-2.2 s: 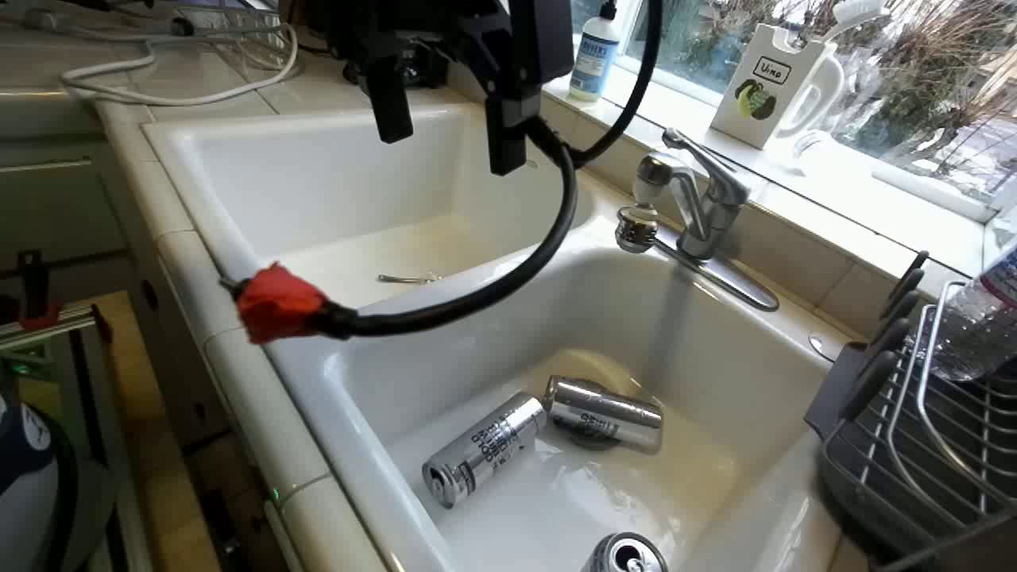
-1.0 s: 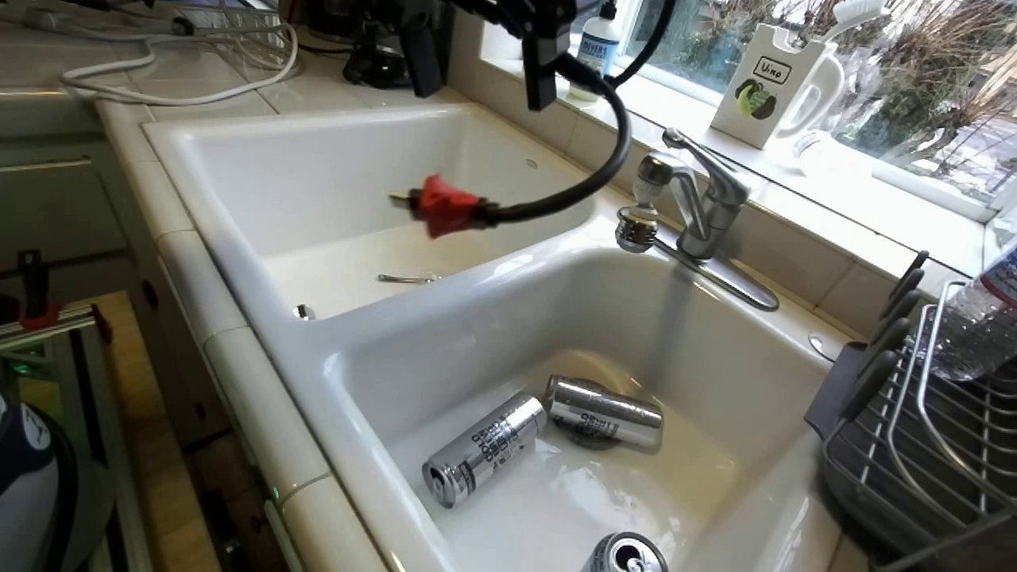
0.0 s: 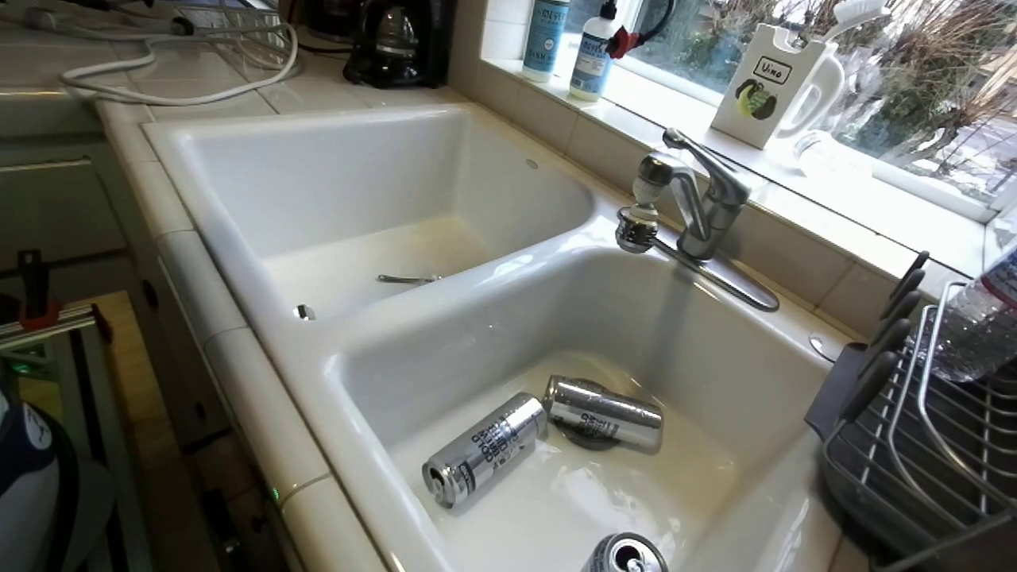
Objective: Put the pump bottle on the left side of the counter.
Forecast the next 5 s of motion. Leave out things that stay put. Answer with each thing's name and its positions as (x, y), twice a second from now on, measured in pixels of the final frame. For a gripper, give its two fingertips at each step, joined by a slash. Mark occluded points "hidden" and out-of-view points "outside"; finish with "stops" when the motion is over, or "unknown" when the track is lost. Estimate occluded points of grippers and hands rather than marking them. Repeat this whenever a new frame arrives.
white pump bottle with blue label: (594, 56) (594, 56) (594, 56) (594, 56) (594, 56) (594, 56) (594, 56) (594, 56) (594, 55) (594, 51) (585, 30)

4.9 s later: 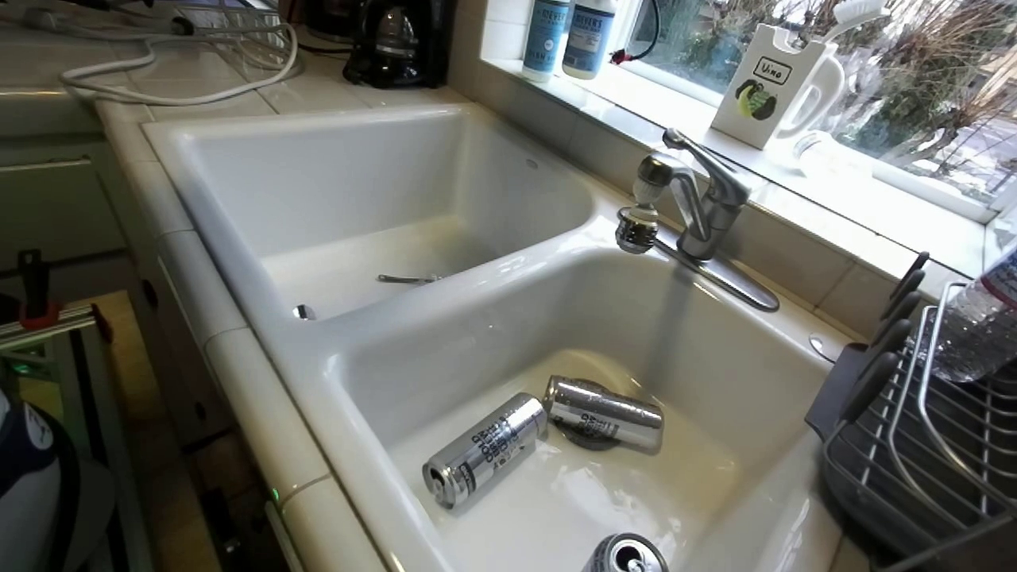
white pump bottle with blue label: (590, 30) (555, 26) (461, 10) (424, 2) (429, 0) (429, 25) (427, 34) (425, 41) (417, 47) (411, 53) (414, 55)
black robot gripper: outside outside outside outside outside (412, 0)/(448, 2) (410, 4)/(448, 9) (408, 10)/(446, 16) (401, 17)/(437, 23) (395, 24)/(432, 30) (391, 29)/(436, 36)

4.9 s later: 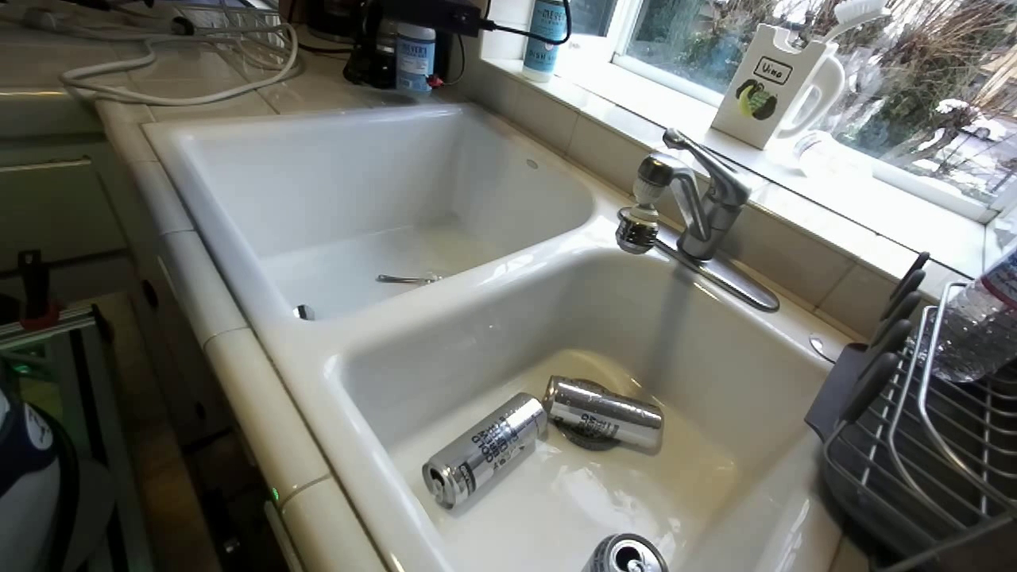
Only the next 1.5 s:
black robot gripper: (396, 27)/(434, 33) (379, 35)/(441, 43) (369, 28)/(440, 34) (364, 10)/(435, 12)

